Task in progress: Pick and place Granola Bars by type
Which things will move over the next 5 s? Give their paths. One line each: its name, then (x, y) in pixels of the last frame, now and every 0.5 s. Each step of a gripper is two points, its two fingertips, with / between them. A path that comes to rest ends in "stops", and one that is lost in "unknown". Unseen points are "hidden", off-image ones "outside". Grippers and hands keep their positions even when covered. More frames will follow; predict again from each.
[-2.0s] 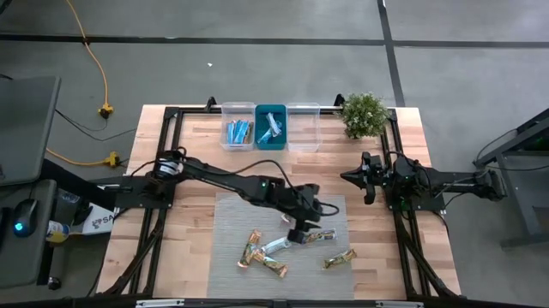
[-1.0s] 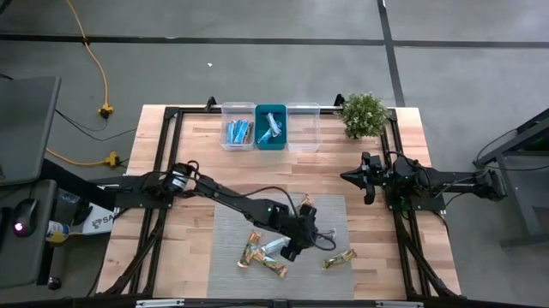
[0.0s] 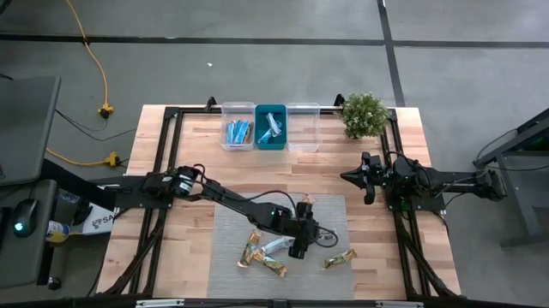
granola bar with blue and purple wrapper: (320, 236) (320, 236) (320, 237) (323, 237) (328, 228) (314, 185) (282, 127) hidden hidden hidden hidden
robot's left gripper: (317, 224)/(314, 242) (315, 229)/(314, 245) (315, 232)/(314, 242) (315, 234)/(315, 240) (332, 229)/(332, 232) (312, 186)/(312, 188) (270, 122)/(272, 123) (265, 121)/(267, 122) (273, 114)/(275, 115) (275, 116)/(277, 117) (274, 122)/(276, 122)

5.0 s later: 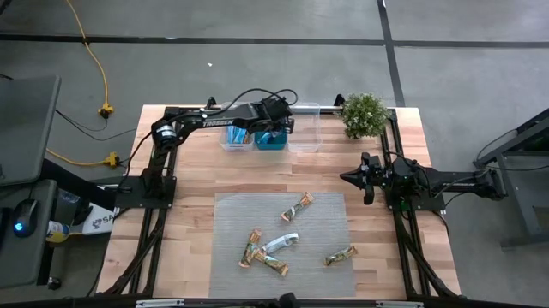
robot's left gripper: (274, 122)/(276, 122) (273, 123)/(278, 124) (280, 110)/(286, 114) (313, 142)/(312, 151) (330, 202)/(328, 213) (345, 246)/(343, 257) (338, 251)/(337, 261) (336, 249)/(334, 269) stops

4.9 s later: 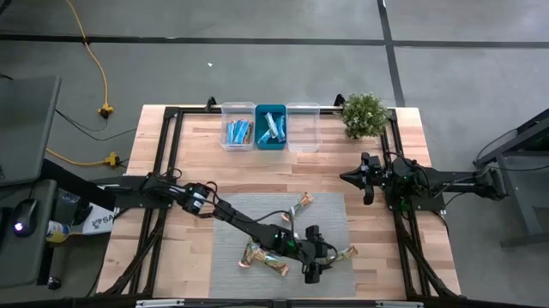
granola bar with green and gold wrapper: (341, 256) (341, 256) (341, 256) (342, 255) (343, 256) (348, 258) (367, 257) (377, 240) (347, 189) (324, 140) (313, 123)
robot's left gripper: (332, 250)/(333, 268) (330, 252)/(331, 270) (329, 253)/(330, 267) (330, 257)/(330, 264) (331, 260)/(331, 261) (333, 261)/(333, 261) (355, 265)/(355, 265) (363, 243)/(363, 243) (330, 187)/(330, 187) (309, 137)/(309, 137) (302, 110)/(302, 110)

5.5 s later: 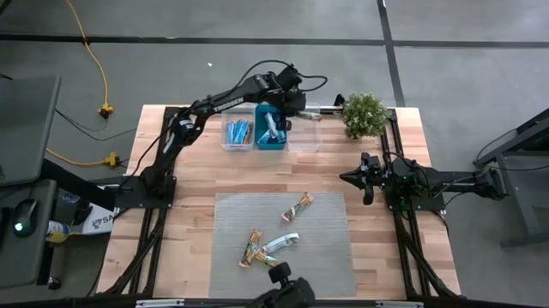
granola bar with green and gold wrapper: (305, 115) (303, 115) (302, 120) (301, 127) stops
robot's left gripper: (298, 114)/(298, 114) (296, 116)/(296, 116) (296, 117)/(296, 117) (297, 115)/(297, 121) (301, 115)/(300, 122) (303, 142)/(303, 150) (302, 182)/(305, 191) (303, 200)/(309, 213) (297, 199)/(305, 214) (293, 200)/(301, 213) (292, 201)/(300, 214)

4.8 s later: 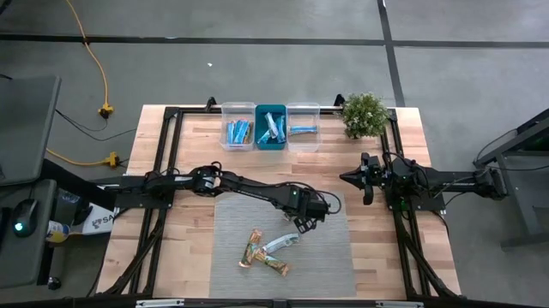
granola bar with brown and gold wrapper: (297, 207) (297, 207) (297, 207) hidden hidden hidden hidden (298, 113) (300, 111) (304, 121) (305, 132)
robot's left gripper: (293, 201)/(300, 214) (293, 201)/(301, 214) (294, 204)/(300, 214) (295, 205)/(298, 210) (297, 204)/(298, 206) (301, 179)/(300, 182) (298, 134)/(298, 138) (291, 112)/(290, 115) (300, 111)/(299, 114) (306, 126)/(305, 128) (303, 133)/(302, 135)

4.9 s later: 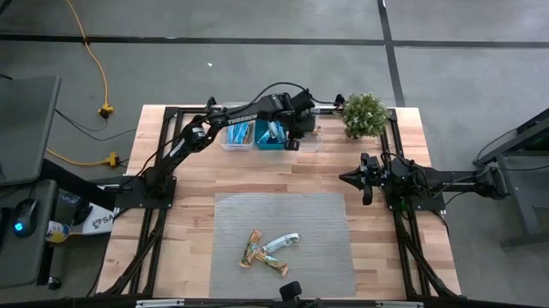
robot's left gripper: (305, 133)/(304, 136) (301, 133)/(301, 135) (300, 135)/(299, 138) (301, 133)/(299, 142) (302, 126)/(301, 136) (293, 157)/(292, 169) (281, 220)/(276, 233) (280, 263)/(272, 275) (287, 271)/(277, 283) (286, 261)/(277, 273) (277, 256)/(268, 269)

